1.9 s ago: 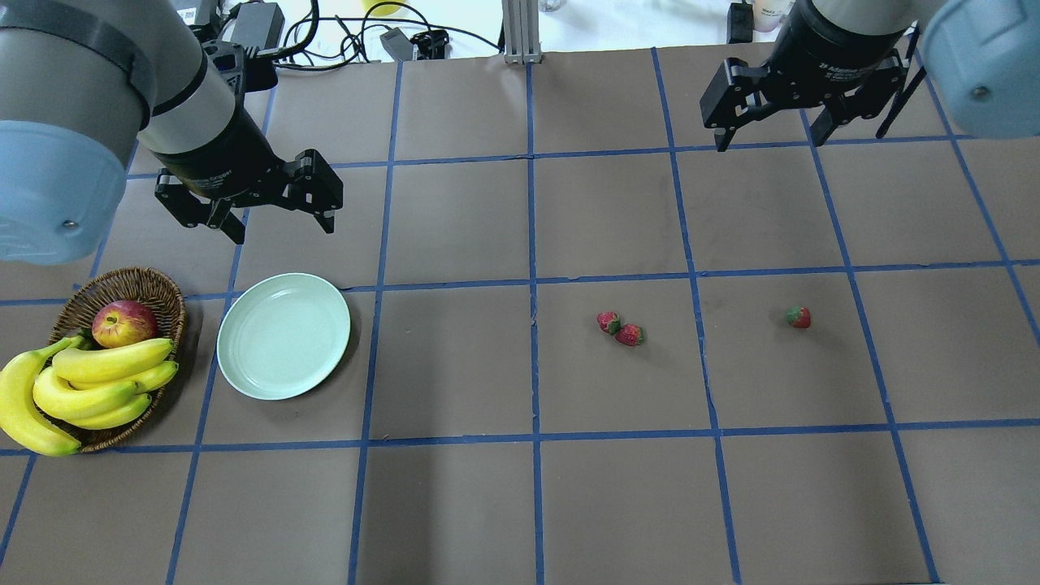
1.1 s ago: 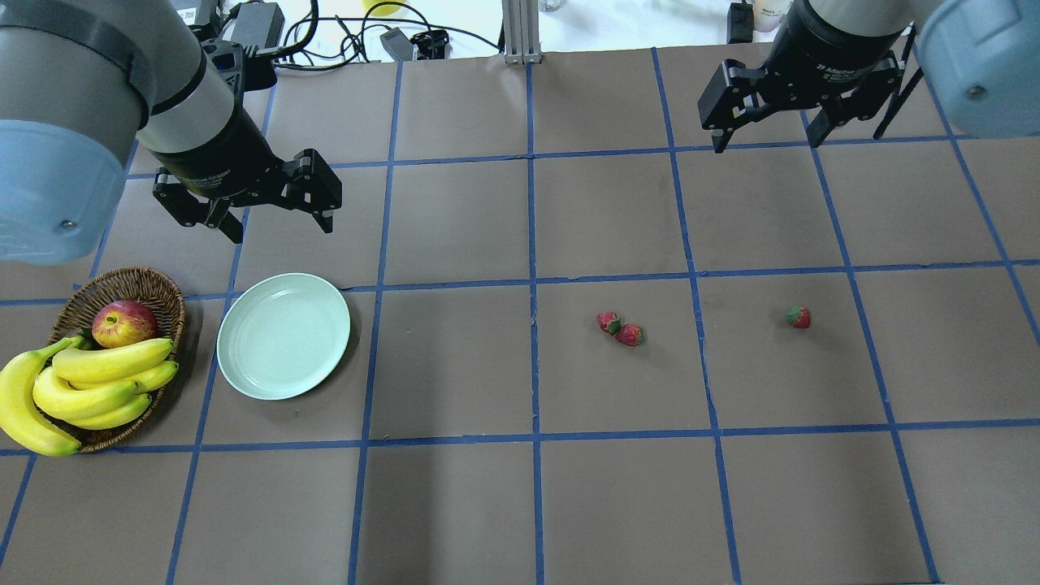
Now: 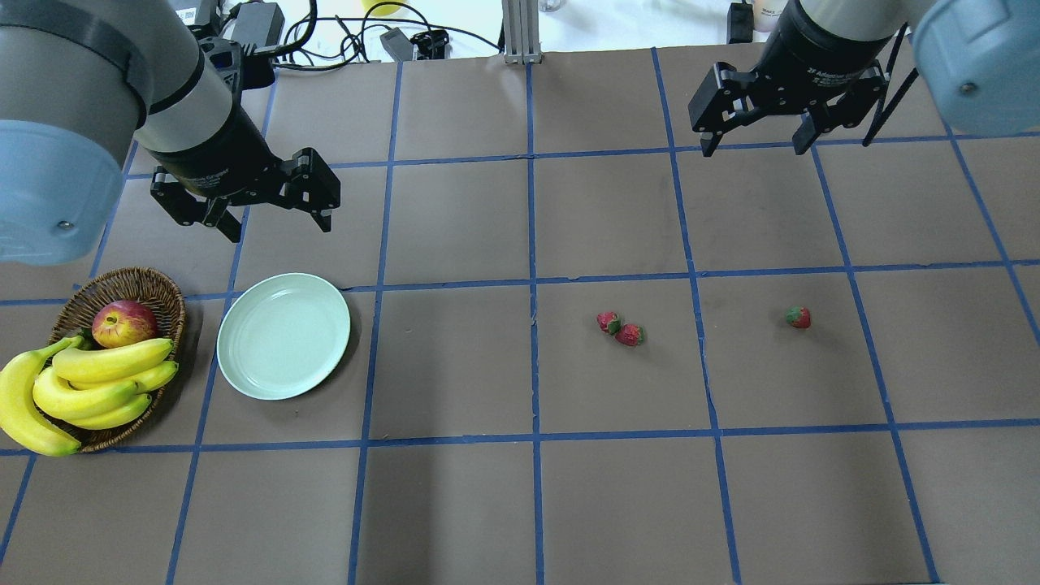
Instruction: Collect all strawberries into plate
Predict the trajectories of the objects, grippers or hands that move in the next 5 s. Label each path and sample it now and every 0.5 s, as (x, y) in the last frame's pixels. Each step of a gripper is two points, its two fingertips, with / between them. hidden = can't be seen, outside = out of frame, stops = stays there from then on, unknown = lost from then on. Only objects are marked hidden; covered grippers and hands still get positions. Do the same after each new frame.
red strawberry: (609, 322) (609, 322) (609, 322) (609, 322) (609, 322) (609, 322) (608, 321) (595, 319) (547, 330) (500, 341) (460, 351)
robot's right gripper: (710, 149)/(795, 147) (705, 154)/(789, 152) (635, 218)/(707, 210) (596, 274)/(649, 252) (587, 306)/(634, 281) (590, 326)/(629, 304) (602, 330)/(617, 321) (571, 314)/(588, 308) (473, 334)/(492, 331) (448, 350)/(472, 348) (477, 315)/(537, 315)

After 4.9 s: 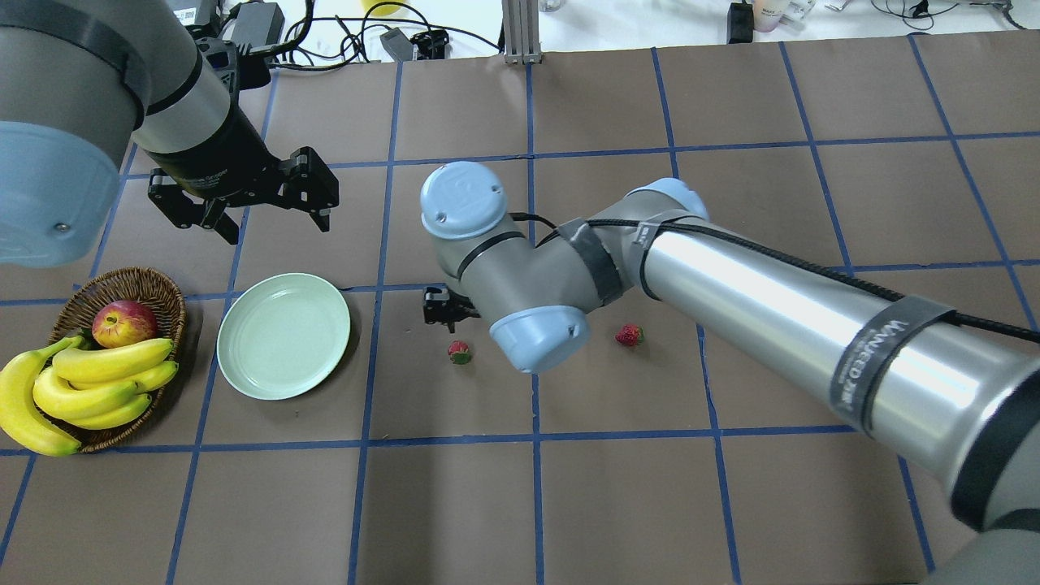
red strawberry: (630, 335) (630, 335) (630, 335) (630, 335) (630, 335) (630, 335) (633, 333) (637, 332) (585, 324) (521, 334) (490, 347)
robot's right gripper: (457, 324)/(516, 322) (589, 310)/(650, 312) (625, 327)/(685, 325) (618, 335)/(677, 334) (616, 330)/(667, 329) (613, 333)/(663, 332) (619, 334)/(655, 333) (622, 330)/(646, 330) (584, 313)/(608, 313) (500, 335)/(524, 337) (477, 345)/(501, 348)

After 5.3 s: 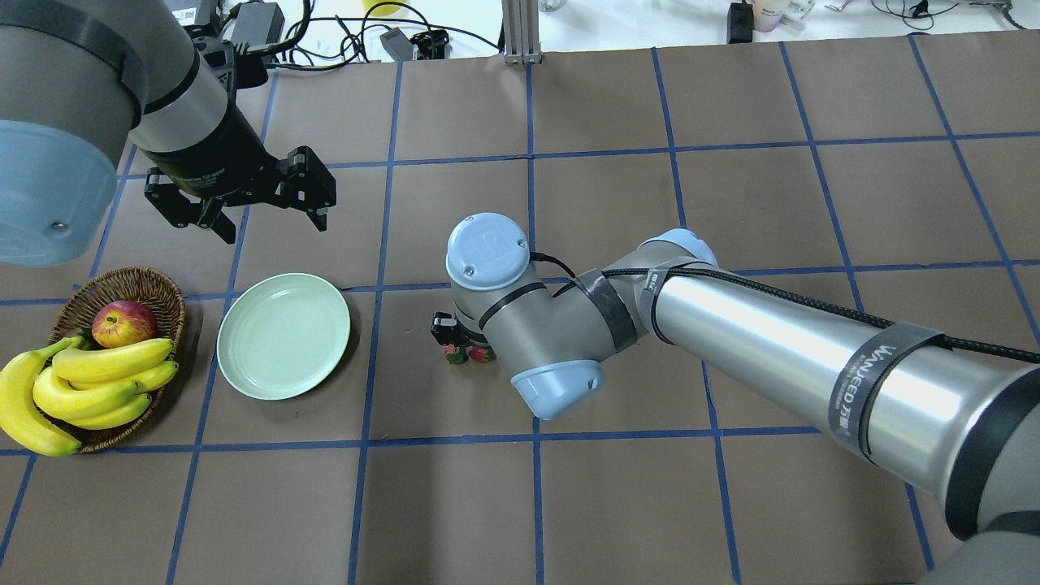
red strawberry: hidden hidden (798, 317) (798, 317) (798, 317) (799, 317) (803, 315) (783, 291) (732, 268) (614, 278) (527, 285)
robot's right gripper: (466, 340)/(514, 347) (547, 293)/(610, 296) (716, 251)/(780, 251) (765, 281)/(827, 285) (767, 298)/(823, 303) (780, 314)/(821, 317) (787, 318)/(815, 320) (785, 302)/(809, 302) (685, 265)/(709, 264) (585, 282)/(608, 283) (497, 282)/(518, 285)

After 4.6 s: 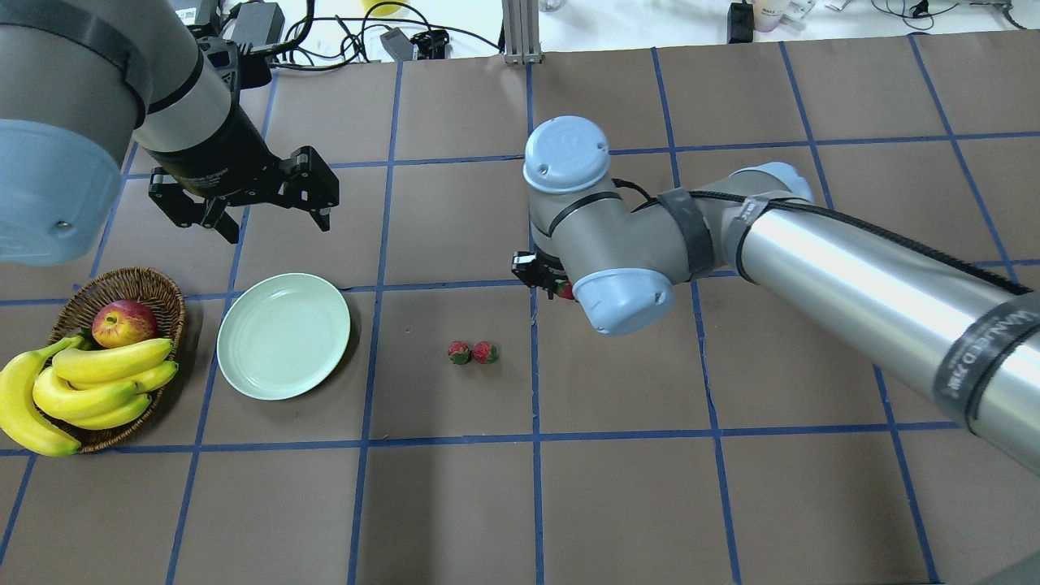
red strawberry: (564, 289) (512, 283) (476, 289) (445, 296) (436, 301) stops
robot's left gripper: (240, 236)/(323, 223) (240, 237)/(323, 224) (240, 236)/(323, 223) (239, 236)/(322, 223) (239, 235)/(322, 222) (243, 234)/(324, 221) (292, 233)/(361, 214) (340, 246)/(397, 222) (378, 261)/(431, 238) (399, 284)/(450, 265) (410, 302)/(452, 286)
robot's right gripper: (557, 289)/(579, 291) (483, 279)/(504, 283) (470, 294)/(492, 298) (453, 295)/(502, 307) (521, 267)/(585, 276) (677, 212)/(751, 216) (707, 134)/(792, 133) (694, 115)/(782, 108) (692, 121)/(779, 114) stops

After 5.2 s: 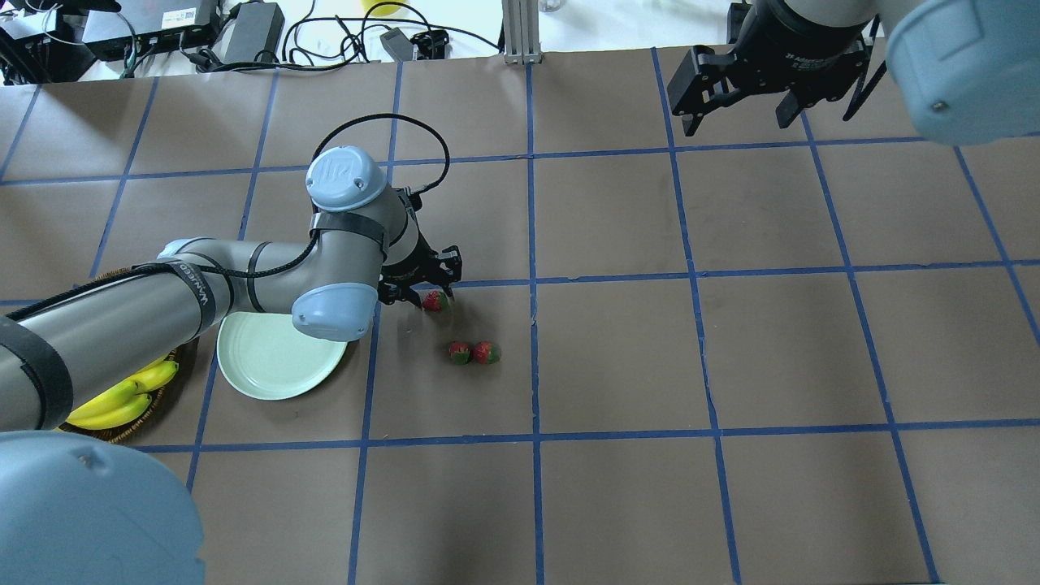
red strawberry: (436, 301) (438, 305) (439, 305) (439, 305) (436, 303) (419, 288) (402, 273) (328, 292) (278, 305) (275, 310) (272, 315)
robot's left gripper: (414, 301)/(451, 288) (435, 291)/(436, 291) (430, 268)/(433, 267) (411, 299)/(450, 286) (406, 321)/(458, 303) (427, 315)/(450, 307) (397, 287)/(419, 280) (299, 293)/(323, 288) (265, 322)/(293, 317) (250, 315)/(311, 303) (324, 305)/(383, 284)
robot's right gripper: (690, 127)/(776, 120) (689, 129)/(775, 123) (687, 132)/(772, 125) (686, 134)/(771, 127) (685, 137)/(770, 131) (685, 138)/(770, 132) (684, 142)/(768, 136) stops

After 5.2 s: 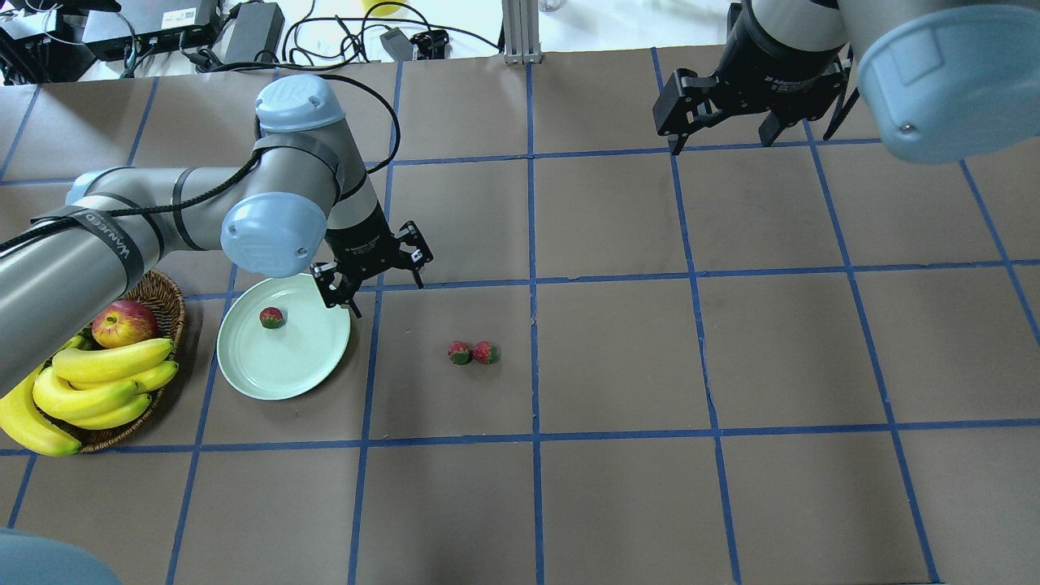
red strawberry: (460, 353) (460, 353) (460, 353) (459, 353) (455, 354) (438, 346) (408, 313) (337, 300) (294, 291) (302, 295) (302, 301)
robot's left gripper: (355, 311)/(411, 285) (402, 344)/(448, 307) (417, 361)/(460, 321) (425, 377)/(468, 338) (434, 379)/(467, 350) (442, 366)/(458, 353) (410, 322)/(428, 311) (318, 300)/(337, 290) (281, 321)/(302, 312) (260, 326)/(319, 303) (348, 313)/(405, 289)

